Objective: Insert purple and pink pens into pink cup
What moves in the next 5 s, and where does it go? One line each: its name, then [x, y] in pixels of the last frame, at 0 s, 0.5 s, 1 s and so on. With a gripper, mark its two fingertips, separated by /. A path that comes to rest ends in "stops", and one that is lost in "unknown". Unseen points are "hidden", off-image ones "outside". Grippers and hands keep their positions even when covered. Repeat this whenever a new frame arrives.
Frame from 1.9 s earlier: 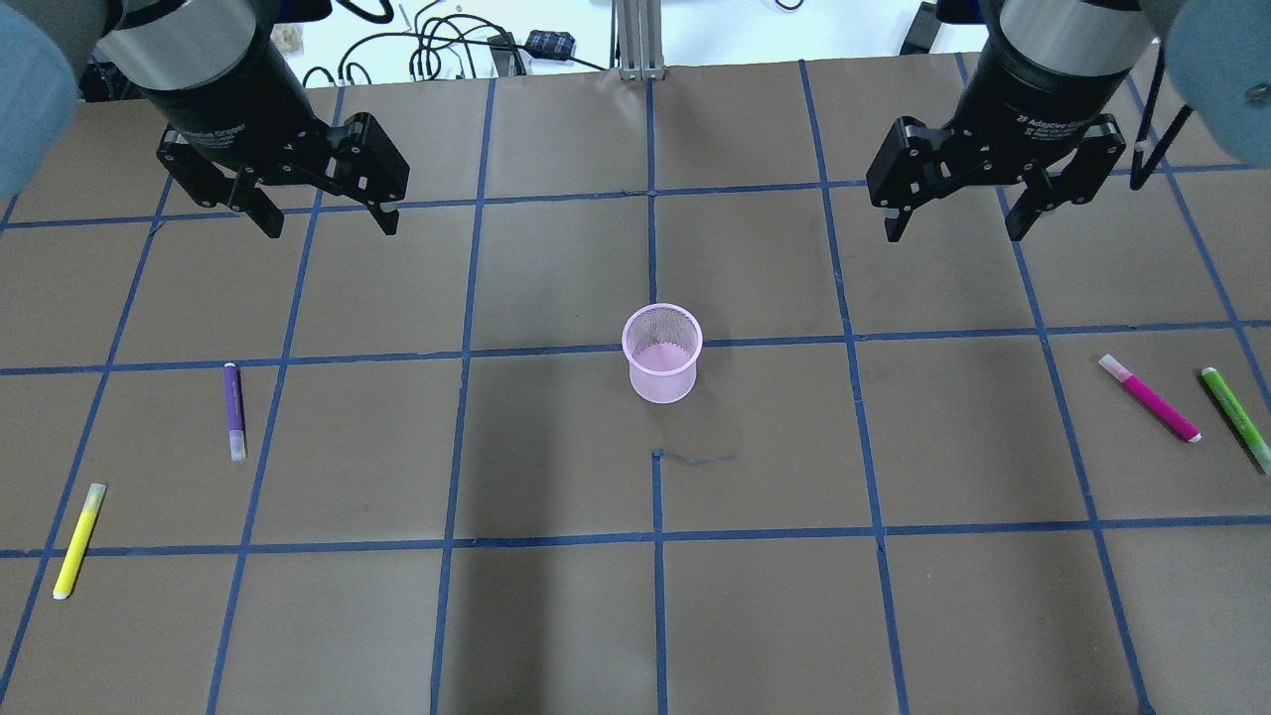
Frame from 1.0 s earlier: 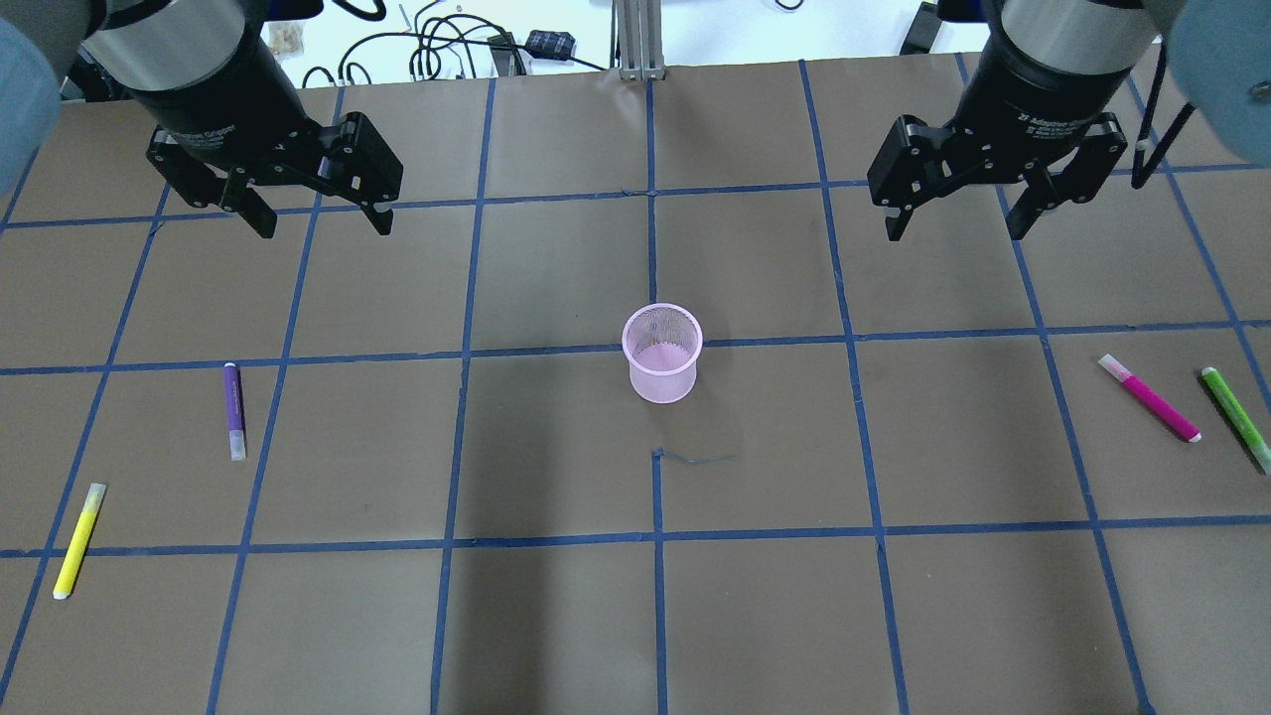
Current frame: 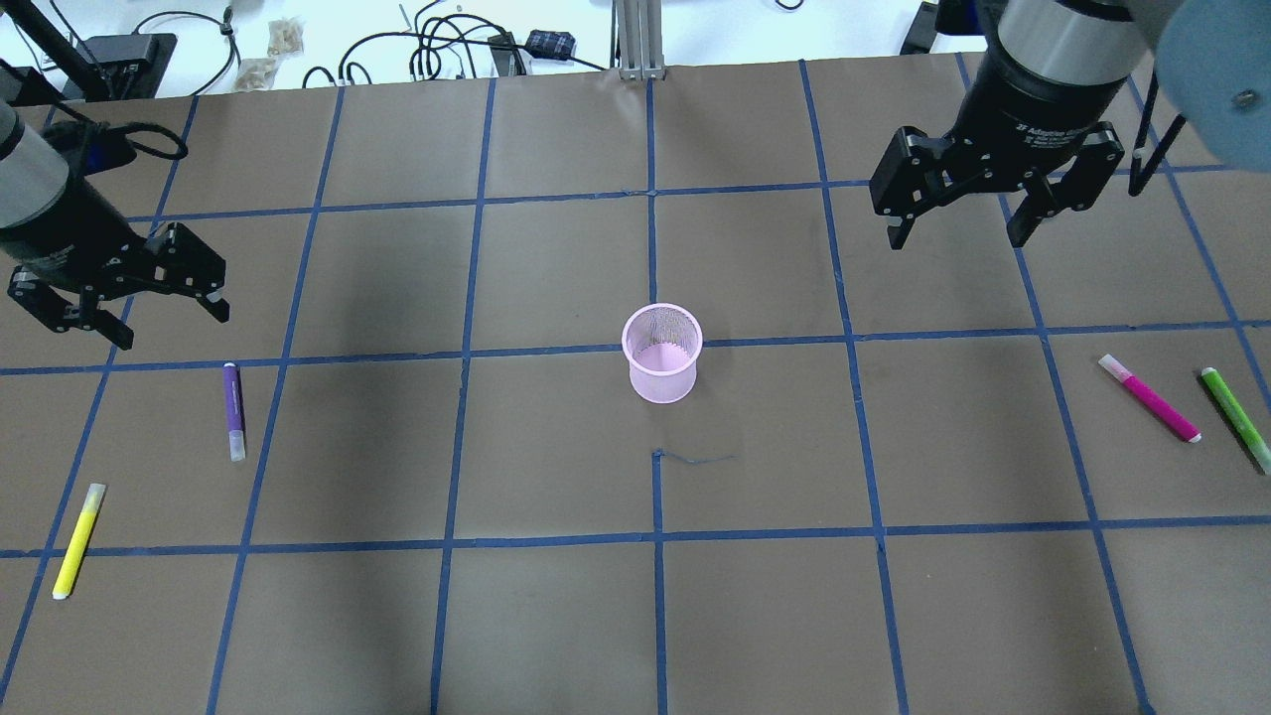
purple pen: [234, 411] [234, 411] [234, 411] [234, 411] [234, 411] [234, 411] [235, 408] [237, 400] [246, 391] [253, 378] [261, 373]
pink pen: [1150, 397] [1150, 397] [1150, 397] [1150, 397] [1150, 397] [1150, 397] [1150, 397] [1152, 398] [1161, 381] [1123, 313] [989, 272]
robot's left gripper: [136, 342]/[224, 316] [138, 388]/[213, 361] [165, 393]/[234, 368] [179, 391]/[245, 368] [193, 395]/[248, 374] [202, 394]/[250, 376] [228, 384]/[240, 380] [230, 375]/[242, 370] [242, 365]/[254, 360] [248, 351]/[261, 347] [253, 345]/[266, 340]
robot's right gripper: [899, 242]/[1009, 240] [1002, 264]/[1098, 253] [1137, 327]/[1209, 294] [1178, 400]/[1233, 359] [1185, 423]/[1230, 379] [1176, 429]/[1217, 385] [1159, 441]/[1193, 403] [1171, 431]/[1182, 419] [1209, 418]/[1219, 409] [1161, 331]/[1169, 318] [1027, 267]/[1034, 254]

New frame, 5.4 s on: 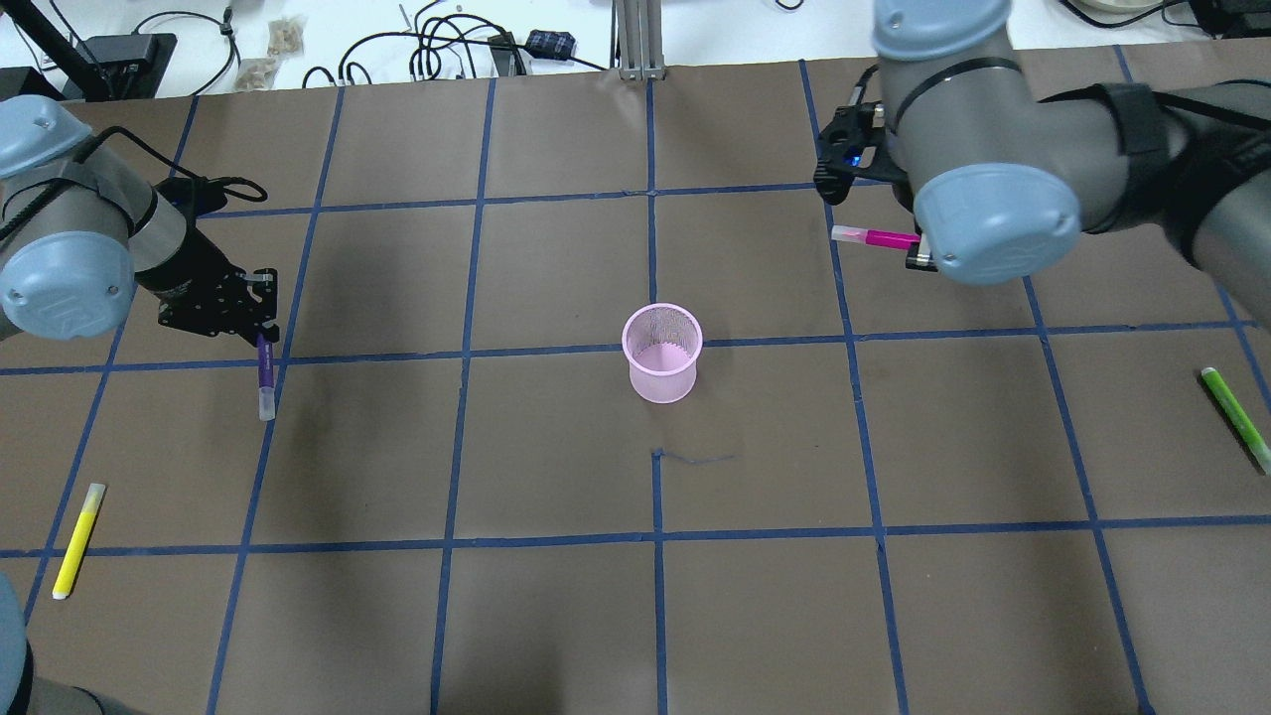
purple pen: [266, 369] [267, 369] [268, 369] [268, 369] [268, 369] [278, 358] [352, 319] [484, 295] [612, 308] [637, 311] hidden
pink pen: [888, 240] [794, 281] [706, 322] [697, 349] [680, 353] [667, 355] stops
robot's left gripper: [262, 340]/[275, 337] [265, 340]/[278, 336] [266, 340]/[279, 336] [266, 340]/[279, 336] [267, 341]/[280, 337] [270, 328]/[282, 325] [329, 282]/[344, 278] [468, 248]/[483, 244] [577, 256]/[591, 250] [600, 262]/[613, 255] [593, 258]/[606, 251]
robot's right gripper: [939, 257]/[943, 241] [816, 268]/[816, 252] [743, 323]/[743, 307] [731, 347]/[731, 331] [727, 351]/[725, 320] [734, 306]/[737, 226] [883, 204]/[929, 125] [979, 221]/[1070, 181] [907, 239]/[1006, 237] [922, 236]/[1023, 237] [934, 255]/[1042, 259]

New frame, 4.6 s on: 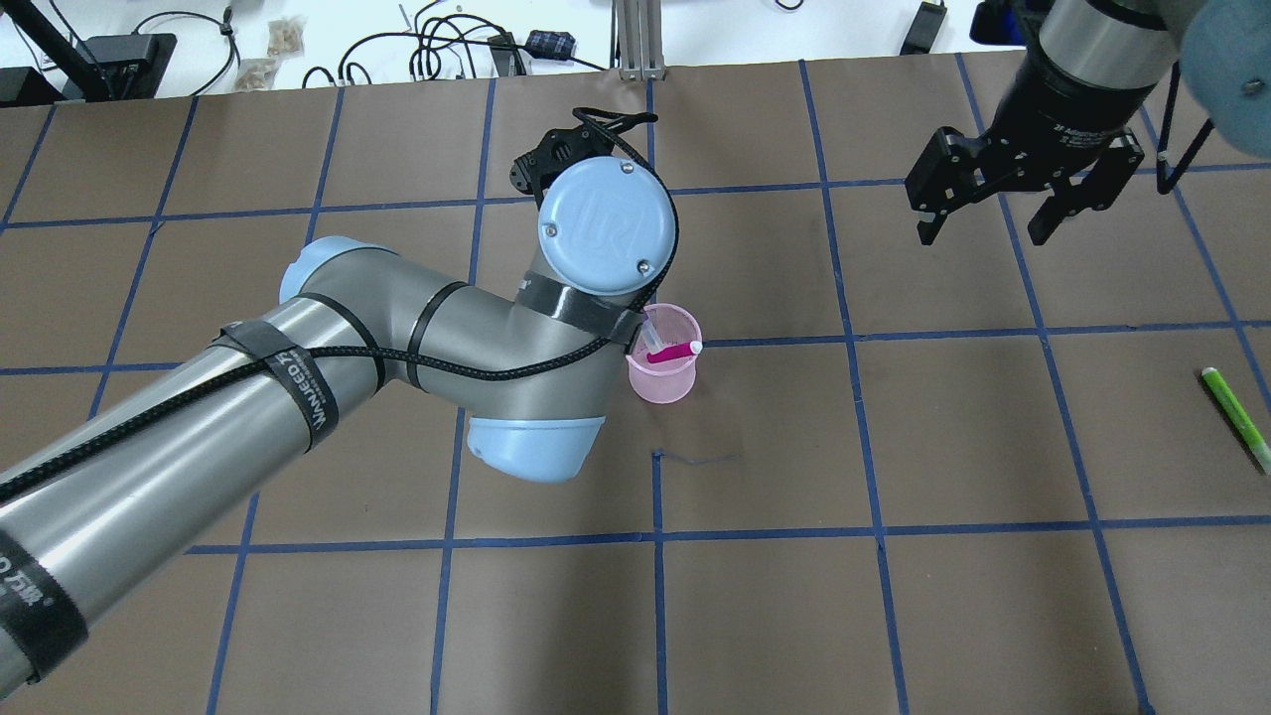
purple pen: [639, 312] hidden hidden hidden hidden hidden hidden [649, 342] stops
robot's left gripper: [601, 261]/[614, 254] [593, 258]/[606, 251] [609, 267]/[622, 260] [610, 277]/[622, 270] [610, 281]/[624, 274] [592, 290]/[642, 264] [586, 292]/[648, 260] [551, 265]/[622, 229] [406, 218]/[495, 199] [305, 222]/[402, 219] [276, 243]/[372, 240]
robot's right gripper: [927, 237]/[1029, 238] [932, 258]/[1039, 261] [929, 259]/[1037, 262] [930, 255]/[1039, 258] [932, 252]/[1041, 255] [933, 261]/[1043, 265] [921, 270]/[1030, 274] [885, 260]/[992, 260] stops

